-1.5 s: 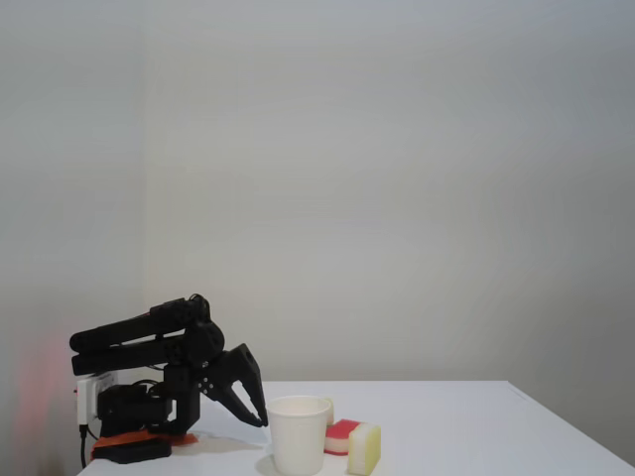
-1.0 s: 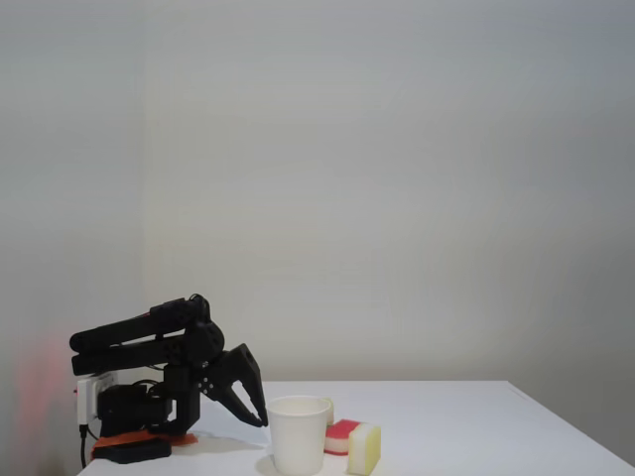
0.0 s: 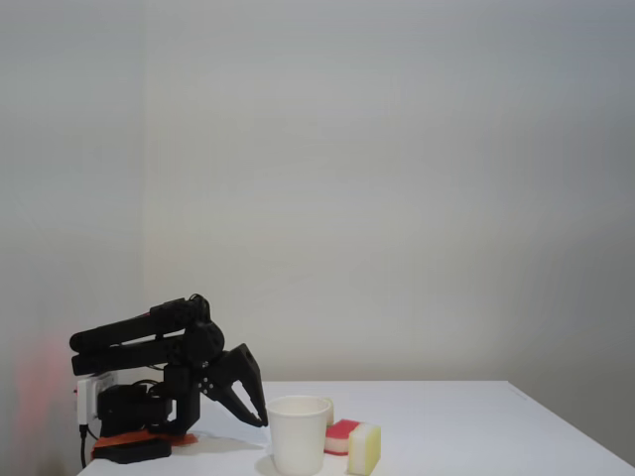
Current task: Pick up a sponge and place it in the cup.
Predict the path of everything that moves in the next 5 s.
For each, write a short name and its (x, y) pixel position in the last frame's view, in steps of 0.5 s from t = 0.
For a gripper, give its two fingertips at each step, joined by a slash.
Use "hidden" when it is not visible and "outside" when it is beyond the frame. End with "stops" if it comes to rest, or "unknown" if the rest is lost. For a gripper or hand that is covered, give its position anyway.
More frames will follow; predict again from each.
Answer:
yellow and white sponge: (316, 413) (316, 413) (316, 413) (316, 413) (316, 413) (316, 413) (316, 413) (316, 413) (316, 409) (316, 399) (315, 389)
black robot gripper: (261, 426)/(266, 425) (261, 426)/(266, 426) (262, 414)/(268, 414) (278, 388)/(285, 388) (304, 379)/(317, 377) (284, 392)/(321, 387) (265, 406)/(325, 398) (275, 403)/(335, 402) (283, 398)/(338, 402) (288, 391)/(329, 397) (293, 385)/(321, 391)

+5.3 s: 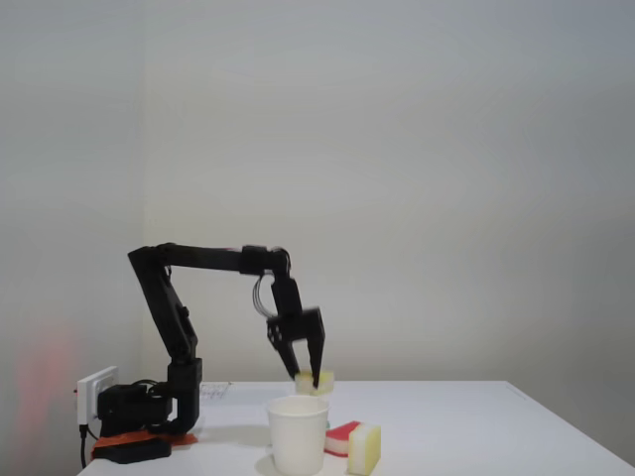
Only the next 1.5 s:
yellow and white sponge: (315, 383) (311, 349) (300, 364) (308, 381)
black robot gripper: (297, 381)/(316, 388) (291, 346)/(313, 353) (278, 359)/(302, 368) (281, 380)/(312, 385)

